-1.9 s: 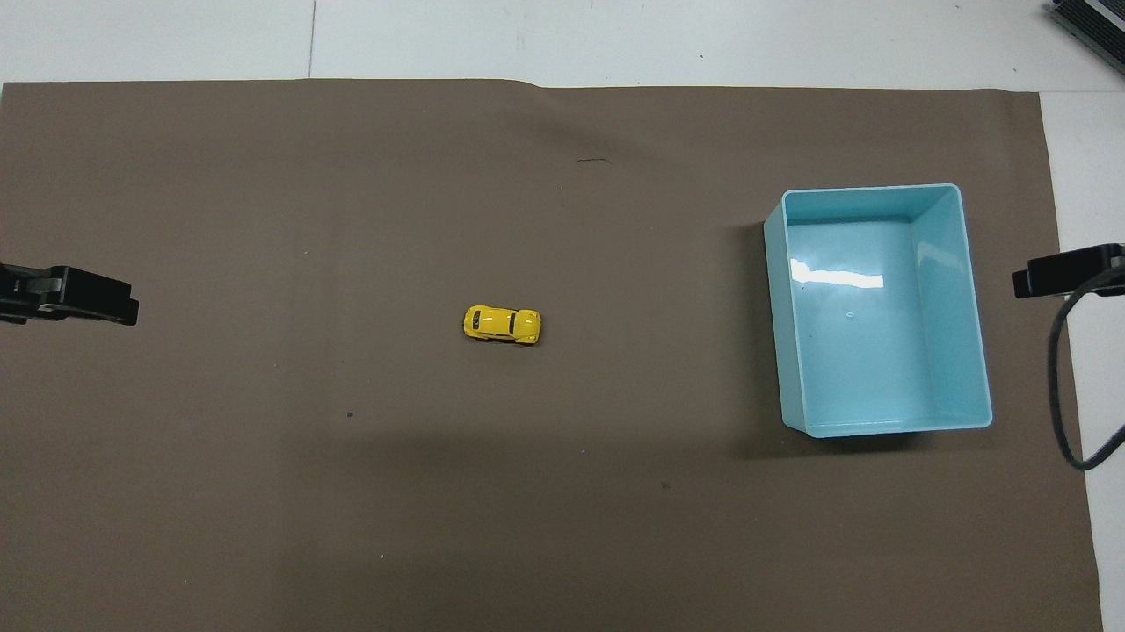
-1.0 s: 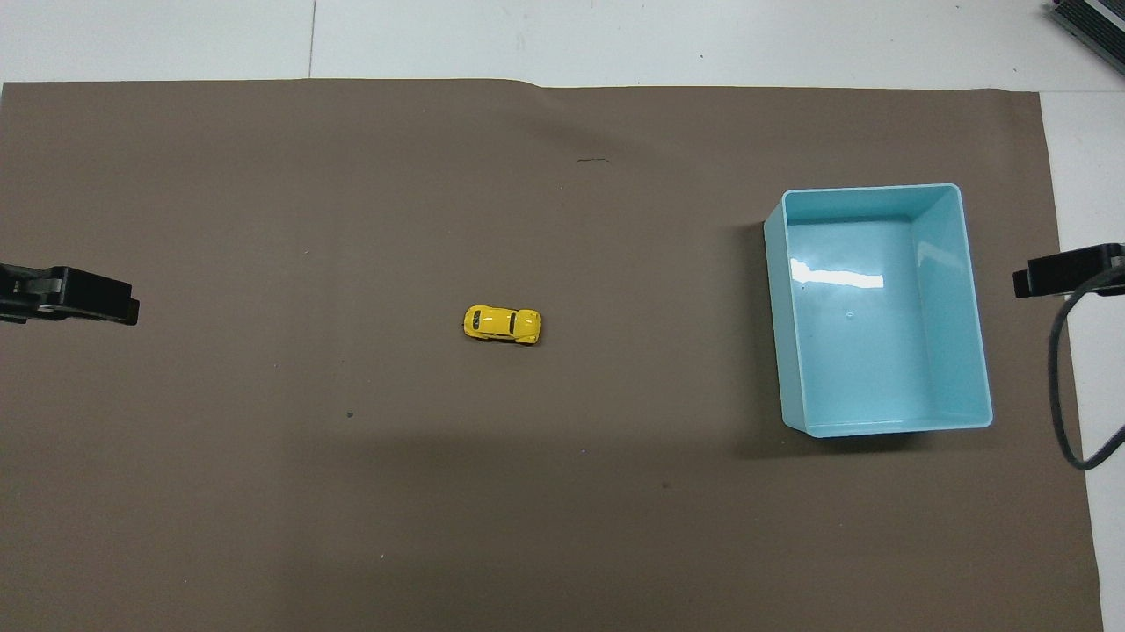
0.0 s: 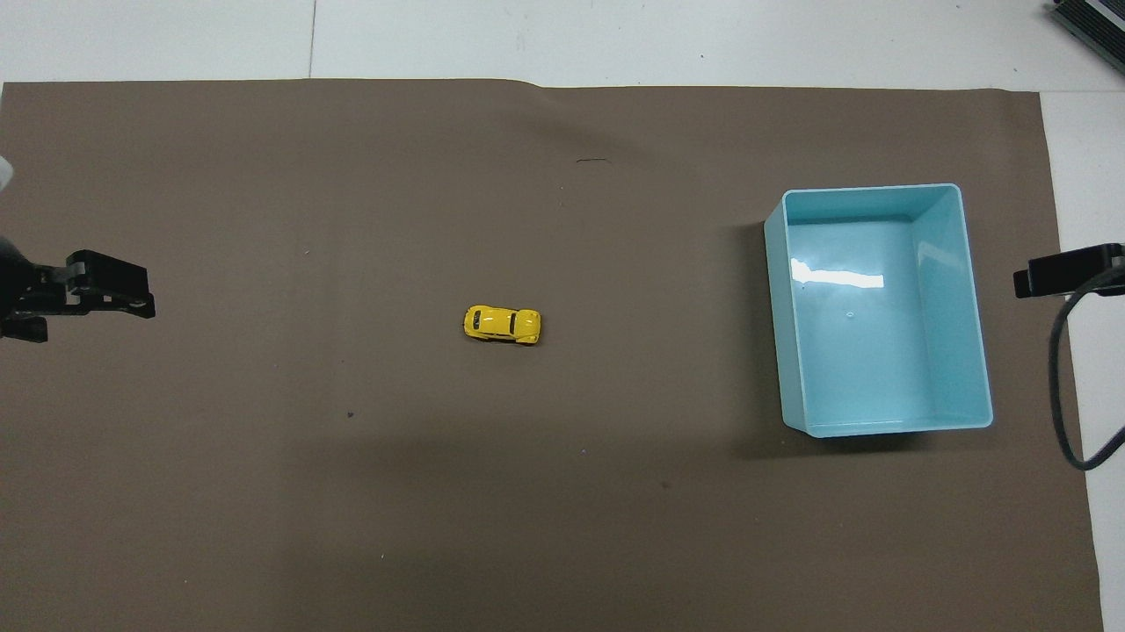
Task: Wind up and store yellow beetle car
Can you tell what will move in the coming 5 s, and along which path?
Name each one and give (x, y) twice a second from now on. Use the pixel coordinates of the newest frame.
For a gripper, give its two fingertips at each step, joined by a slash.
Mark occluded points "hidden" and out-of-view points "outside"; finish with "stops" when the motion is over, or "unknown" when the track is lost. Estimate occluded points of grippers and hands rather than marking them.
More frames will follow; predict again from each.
robot's left gripper: (143, 306)/(40, 331) (198, 307)/(105, 345) (229, 287)/(154, 346) (279, 280)/(230, 353) (349, 268)/(325, 343) (427, 273)/(417, 341) (471, 280)/(468, 344) (493, 282)/(493, 342) (495, 300)/(495, 333) (494, 301)/(494, 329) (484, 301)/(485, 329)

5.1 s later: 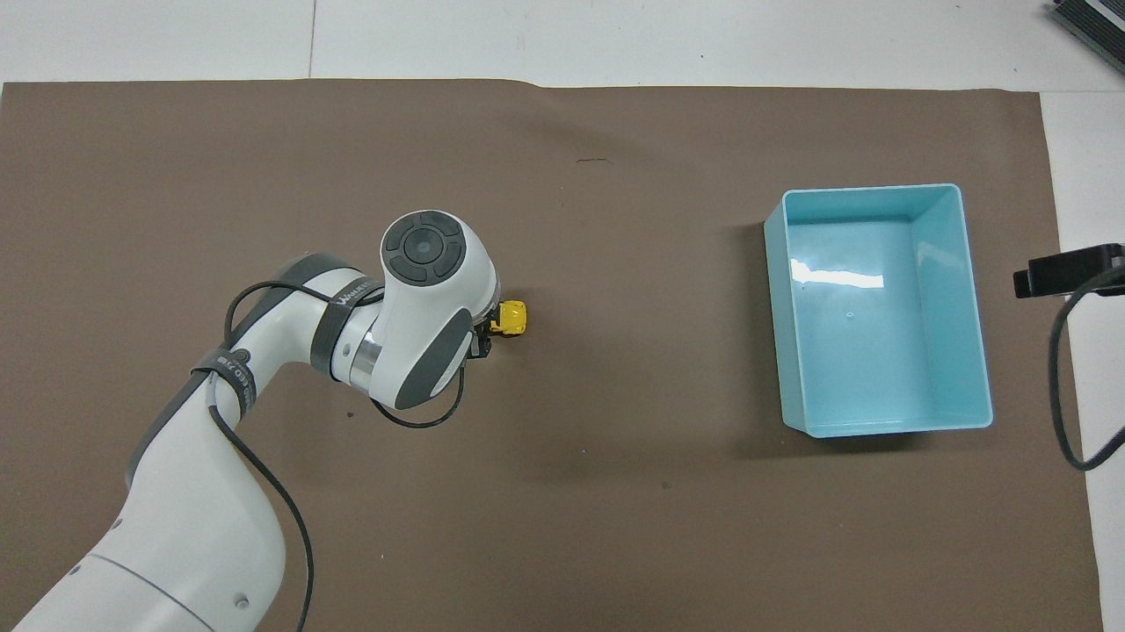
yellow toy beetle car: (489, 318) (448, 314) (435, 314) (497, 307) (593, 294) (698, 278) (719, 274) stops
robot's left gripper: (476, 301)/(478, 328) (433, 298)/(436, 325) (410, 297)/(413, 325) (401, 273)/(405, 333) (396, 259)/(400, 322) (397, 237)/(398, 303) (393, 205)/(380, 276) (364, 199)/(325, 267) (329, 229)/(256, 272) (274, 262)/(185, 277) (230, 288)/(136, 283)
robot's right gripper: (1123, 274)/(1020, 280) (1123, 274)/(1020, 280) (1123, 274)/(1020, 280) (1123, 274)/(1020, 280) (1123, 274)/(1020, 280) (1123, 274)/(1021, 281) (1123, 274)/(1022, 281) outside/(1024, 287) (1113, 296)/(1013, 307) (1098, 296)/(1007, 336) (1065, 292)/(1003, 366)

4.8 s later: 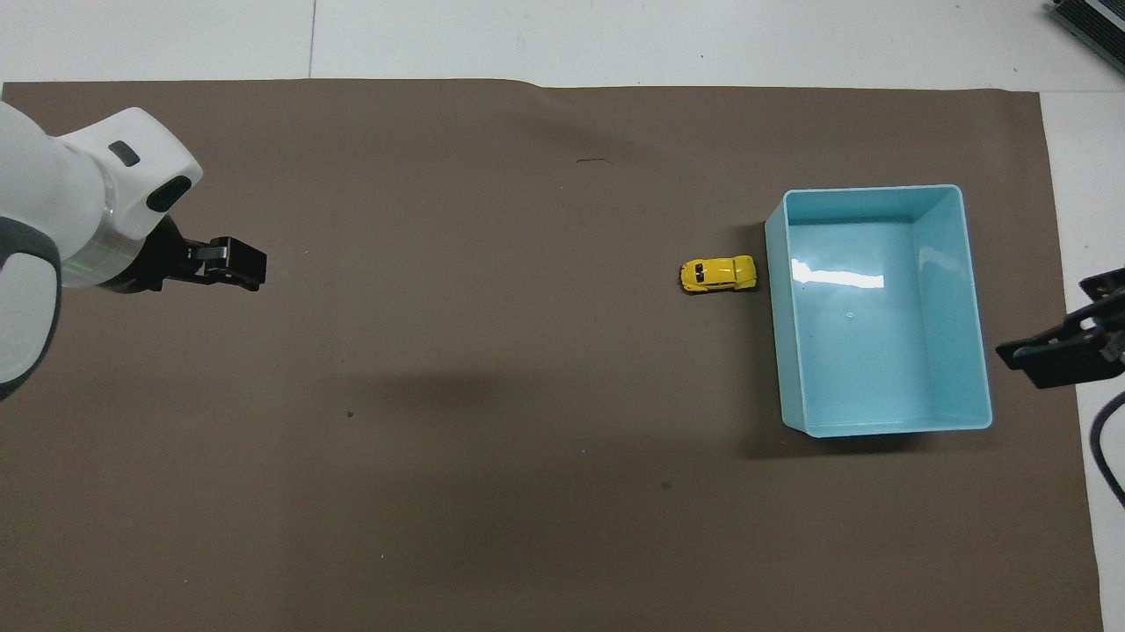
robot's left gripper: (250, 278)/(158, 280) (199, 293)/(101, 286) (163, 300)/(56, 294) (120, 311)/(7, 303) (110, 314)/outside (128, 331)/(17, 323) (133, 332)/(23, 324) (129, 330)/(19, 323) stops
robot's right gripper: (1085, 289)/(1008, 349) (1045, 289)/(996, 375) (1012, 276)/(983, 374) (950, 274)/(940, 374) (922, 273)/(917, 370) (868, 260)/(869, 351) (826, 251)/(833, 335) (799, 238)/(805, 315) (784, 234)/(790, 308) (758, 237)/(765, 307) (745, 241)/(751, 306)

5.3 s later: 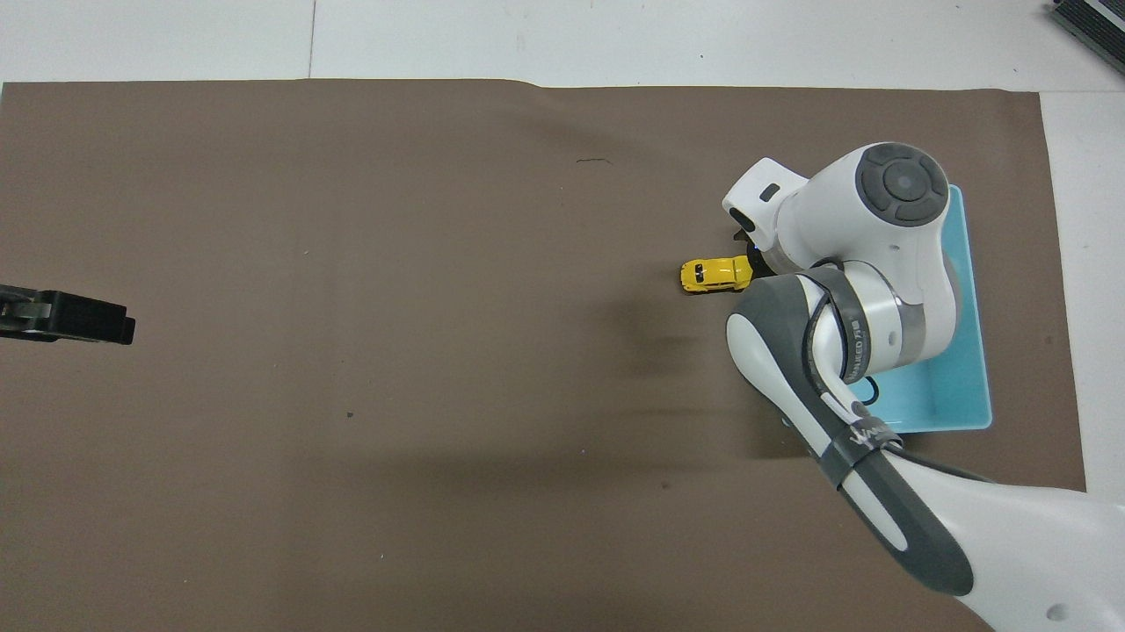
yellow toy beetle car: (719, 274) (719, 274) (719, 274) (718, 274) (716, 274) (709, 269) (711, 262) (720, 260) (739, 261) (767, 263) (817, 270)
robot's right gripper: (737, 240)/(742, 303) (724, 237)/(728, 298) (713, 241)/(718, 300) (710, 249)/(715, 299) (709, 260)/(712, 288) (700, 254)/(703, 283) (703, 248)/(706, 277) (707, 245)/(710, 275) (734, 247)/(737, 279) (766, 248)/(769, 280) (818, 255)/(823, 287)

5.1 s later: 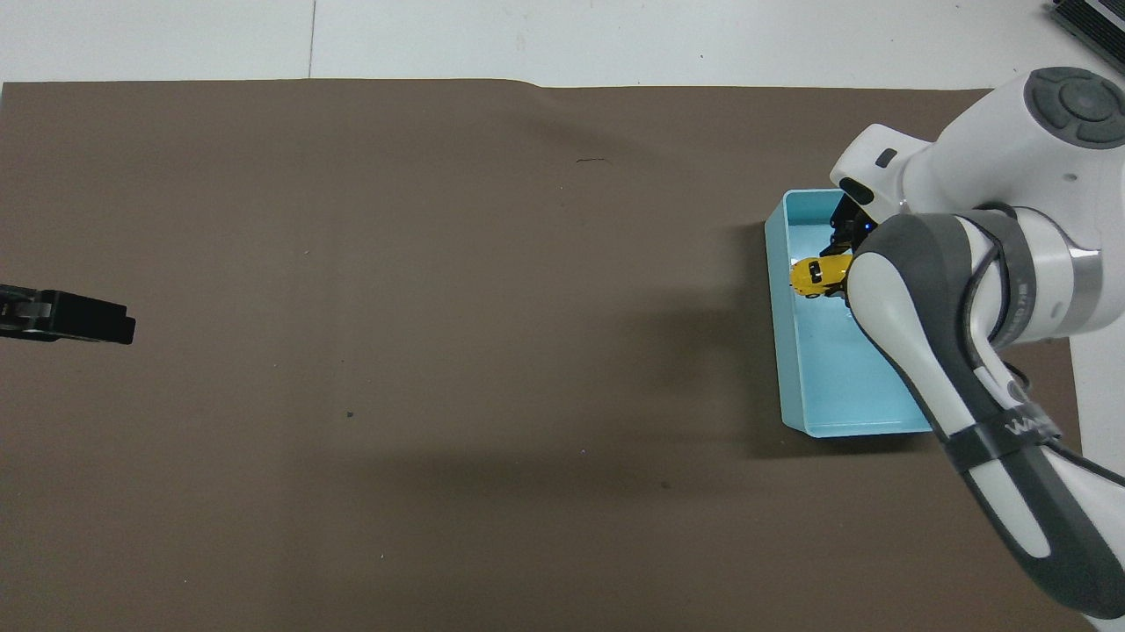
yellow toy beetle car: (831, 272) (871, 279) (884, 285) (876, 294) (871, 307) (866, 320) (863, 324) (859, 328) (856, 332) stops
robot's right gripper: (825, 257)/(832, 289) (865, 263)/(872, 295) (873, 269)/(879, 300) (866, 283)/(872, 315) (863, 296)/(868, 327) (859, 305)/(863, 335) (855, 310)/(859, 339) (852, 310)/(856, 339) (849, 314)/(854, 343) (851, 298)/(860, 356) (859, 285)/(869, 348)

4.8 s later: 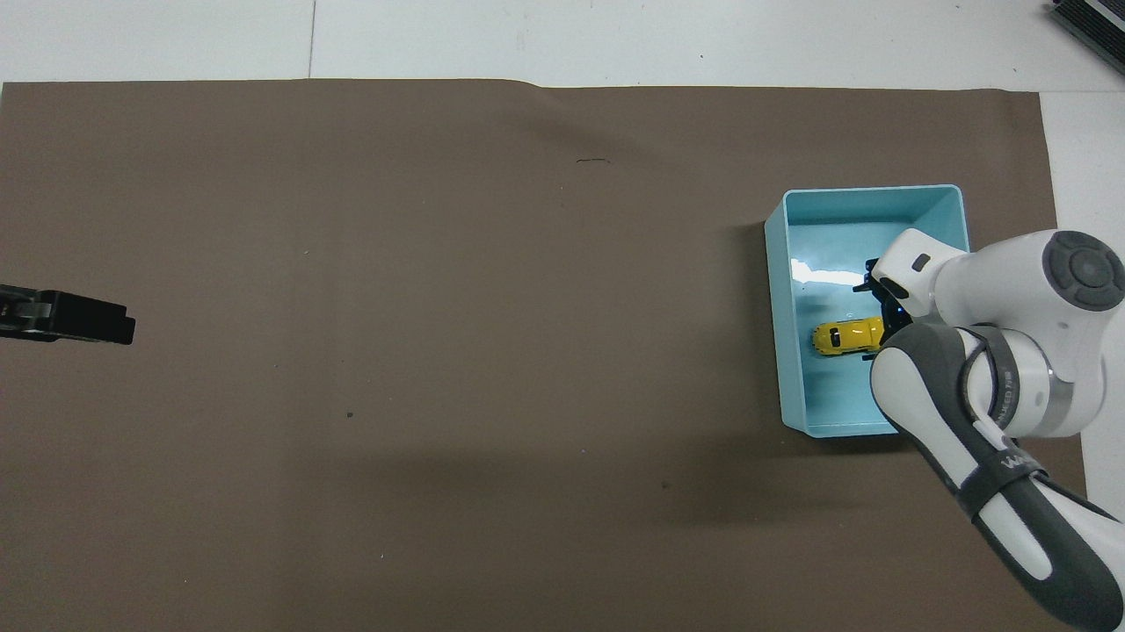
robot's right gripper: (855, 290)/(865, 352) (877, 266)/(887, 332) (893, 252)/(902, 321) (905, 243)/(914, 315) (936, 221)/(941, 299) (958, 209)/(947, 290) (980, 198)/(939, 273) (996, 212)/(929, 266) (1029, 248)/(943, 270) (1051, 256)/(961, 265) (1070, 275)/(973, 270)

